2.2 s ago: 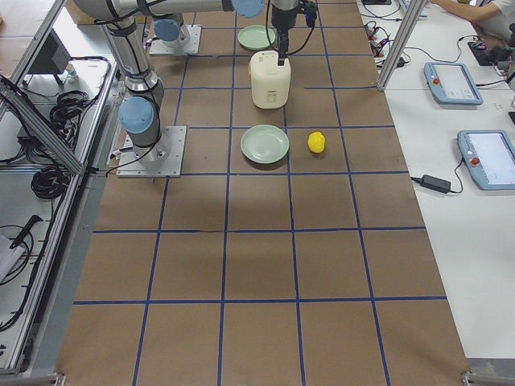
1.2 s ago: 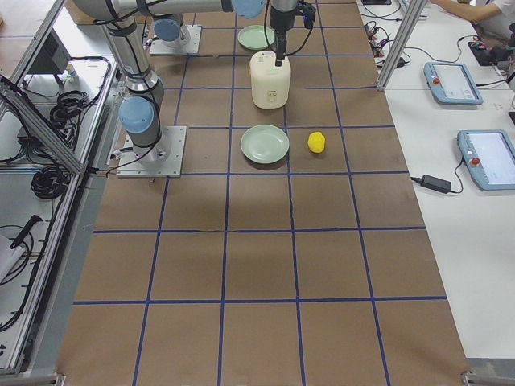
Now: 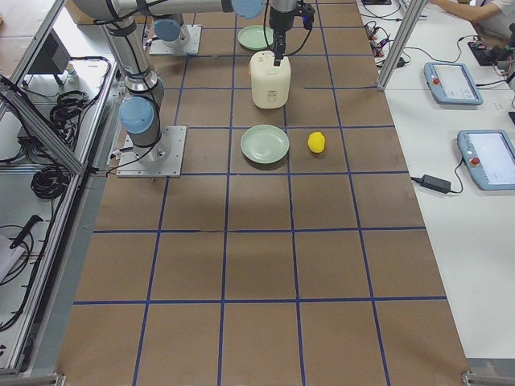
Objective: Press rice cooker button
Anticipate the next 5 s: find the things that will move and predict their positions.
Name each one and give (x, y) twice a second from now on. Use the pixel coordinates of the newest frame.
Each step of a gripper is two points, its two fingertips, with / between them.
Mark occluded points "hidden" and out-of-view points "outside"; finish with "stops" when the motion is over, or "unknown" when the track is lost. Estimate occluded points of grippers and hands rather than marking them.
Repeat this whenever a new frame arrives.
robot gripper: (277, 66)/(277, 64) (274, 60)/(274, 59) (272, 55)/(272, 54) (271, 61)/(271, 60) (271, 67)/(271, 66) (271, 71)/(271, 69) (272, 72)/(272, 70) (272, 73)/(272, 71) (273, 73)/(273, 72) (273, 73)/(273, 71) (275, 65)/(275, 63)

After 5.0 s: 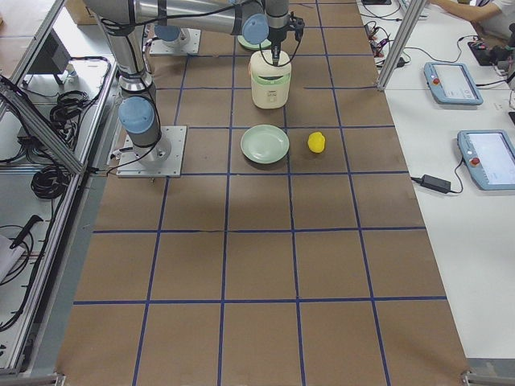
cream rice cooker: (270, 78) (270, 74) (270, 71) stops

